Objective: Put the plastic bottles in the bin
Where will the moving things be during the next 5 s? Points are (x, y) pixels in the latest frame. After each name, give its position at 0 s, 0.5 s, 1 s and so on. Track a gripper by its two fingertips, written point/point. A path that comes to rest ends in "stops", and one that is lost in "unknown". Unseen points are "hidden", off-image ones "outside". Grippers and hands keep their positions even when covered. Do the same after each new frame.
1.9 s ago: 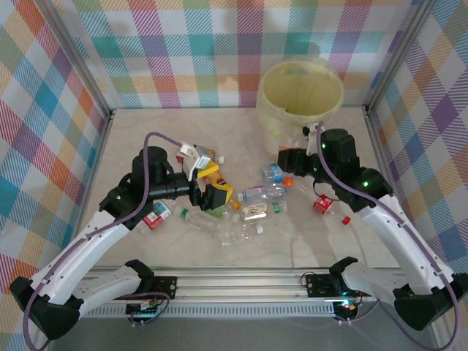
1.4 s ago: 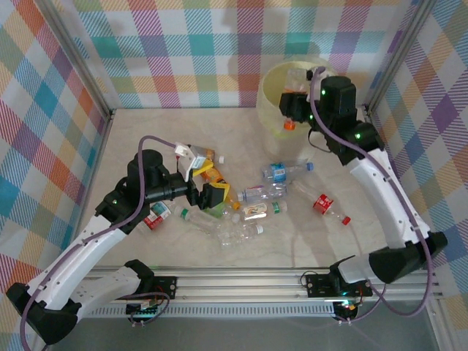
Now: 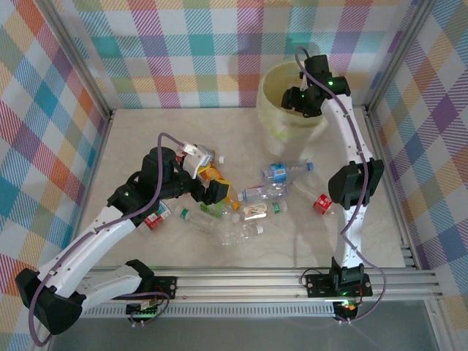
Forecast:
clear bottle with green neck band: (263, 210) (263, 210) (263, 210) (263, 210) (263, 210) (263, 210) (263, 210) (264, 210) (265, 210) (270, 211) (279, 214)
robot's right gripper: (286, 104)/(300, 107) (283, 105)/(300, 109) (282, 96)/(300, 101) (273, 86)/(293, 87) (266, 150)/(286, 147) (266, 202)/(285, 198) (254, 211)/(273, 201) (250, 215)/(268, 200) (250, 216)/(268, 201) (257, 213)/(278, 205) (268, 215)/(293, 209)

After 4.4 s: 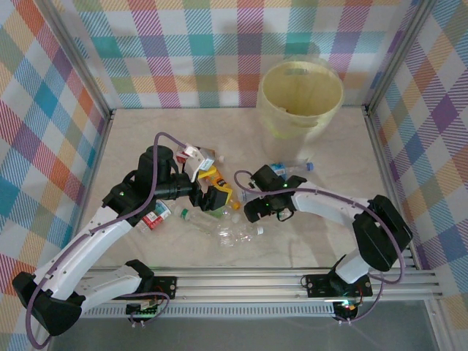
clear bottle with green neck band: (268, 210) (279, 214) (279, 214) (279, 214) (280, 215) (282, 219) (282, 211) (281, 182) (294, 139) (308, 96) (311, 88)
robot's right gripper: (252, 213)/(273, 203) (268, 215)/(293, 210) (268, 220)/(293, 210) (266, 219)/(289, 208) (264, 215)/(285, 206) (268, 214)/(283, 207) (271, 208)/(285, 203) (269, 177)/(283, 173) (284, 115)/(299, 115) (309, 71)/(323, 74) (310, 74)/(323, 78)

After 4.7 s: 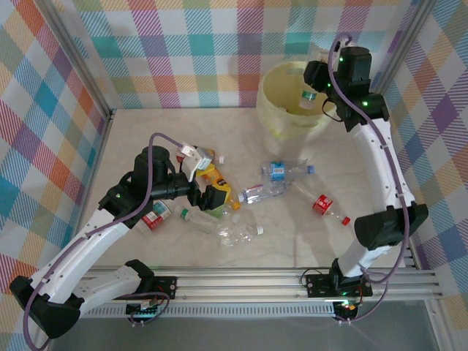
clear bottle with green neck band: (313, 79) (309, 95) (305, 110) hidden hidden hidden hidden hidden hidden hidden hidden
unlabelled clear bottle with white cap: (240, 234) (240, 234) (240, 234) (240, 234) (240, 234) (240, 234) (240, 234) (240, 234) (240, 234) (245, 235) (262, 235)
robot's left gripper: (215, 169)/(230, 190) (214, 168)/(230, 190) (215, 169)/(230, 190) (215, 169)/(230, 189) (216, 170)/(230, 191) (218, 173)/(230, 196) (217, 173)/(230, 196) (209, 181)/(222, 205) (196, 189)/(211, 213) stops
robot's right gripper: (311, 67)/(325, 72) (310, 82)/(322, 87) (305, 88)/(325, 95) (306, 82)/(328, 88) (301, 108)/(323, 110) (262, 188)/(281, 181) (246, 229)/(265, 216) (239, 241)/(258, 225) (231, 242)/(249, 222) (232, 243)/(247, 225) (252, 240)/(267, 230)

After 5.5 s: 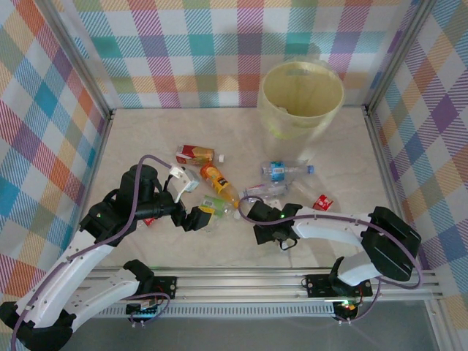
unlabelled clear bottle with white cap: (273, 230) (277, 224) (284, 204) (290, 150) (297, 113) (304, 82) hidden hidden hidden hidden hidden
robot's left gripper: (198, 187)/(213, 211) (199, 187)/(214, 210) (215, 169)/(230, 190) (231, 154)/(245, 173) (237, 152)/(249, 172) (236, 156)/(249, 176) (237, 157)/(250, 178) (238, 159)/(251, 181) (236, 158)/(249, 181) (234, 160)/(246, 184) (232, 161)/(244, 186)
robot's right gripper: (263, 234)/(285, 228) (269, 227)/(284, 223) (273, 210)/(289, 208) (281, 151)/(297, 151) (296, 97)/(310, 100) (298, 77)/(311, 82) (299, 92)/(315, 97) (300, 93)/(320, 98) (301, 92)/(324, 94) (294, 138)/(316, 140) (283, 182)/(305, 195)

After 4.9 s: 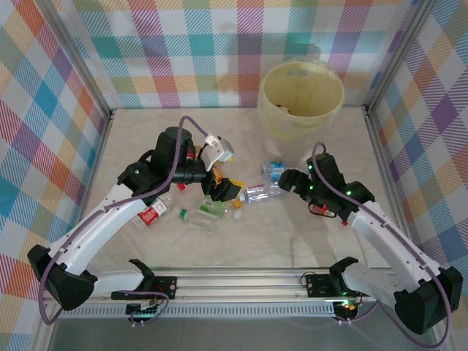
bluish bottle with white cap: (265, 192) (265, 192) (265, 192) (265, 192) (265, 192) (267, 190) (270, 181) (275, 169) (284, 138) (297, 96) (301, 77)
robot's left gripper: (232, 160)/(244, 185) (232, 169)/(242, 193) (238, 172)/(248, 195) (239, 173)/(249, 195) (239, 173)/(249, 195) (240, 175)/(250, 197) (240, 175)/(250, 197) (240, 171)/(250, 194) (240, 165)/(252, 188) (236, 159)/(251, 180) (236, 160)/(250, 182)
robot's right gripper: (285, 180)/(306, 191) (275, 184)/(293, 202) (267, 185)/(279, 201) (265, 183)/(274, 199) (266, 184)/(274, 198) (268, 183)/(273, 194) (267, 170)/(276, 178) (269, 166)/(281, 167) (275, 133)/(290, 128) (287, 90)/(304, 85) (298, 67)/(314, 64)

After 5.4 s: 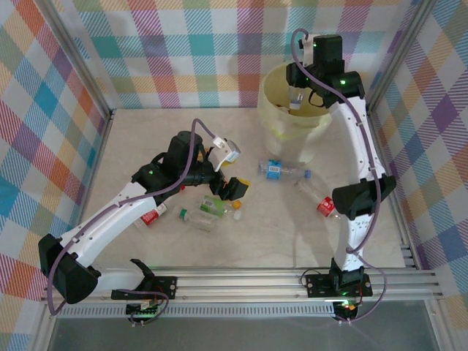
bluish bottle with white cap: (299, 75) (290, 94) hidden hidden hidden hidden hidden hidden hidden hidden hidden
cola bottle with red label and red cap: (325, 204) (325, 204) (325, 204) (325, 204) (325, 204) (325, 204) (325, 204) (325, 204) (323, 207) (320, 211) (314, 217)
robot's right gripper: (292, 70)/(306, 69) (285, 93)/(298, 92) (281, 103)/(296, 102) (275, 101)/(295, 102) (282, 80)/(304, 81) (293, 110)/(316, 109) (296, 167)/(321, 167) (298, 183)/(324, 186) (300, 190)/(325, 194) (297, 195)/(322, 200) (293, 202)/(318, 205)

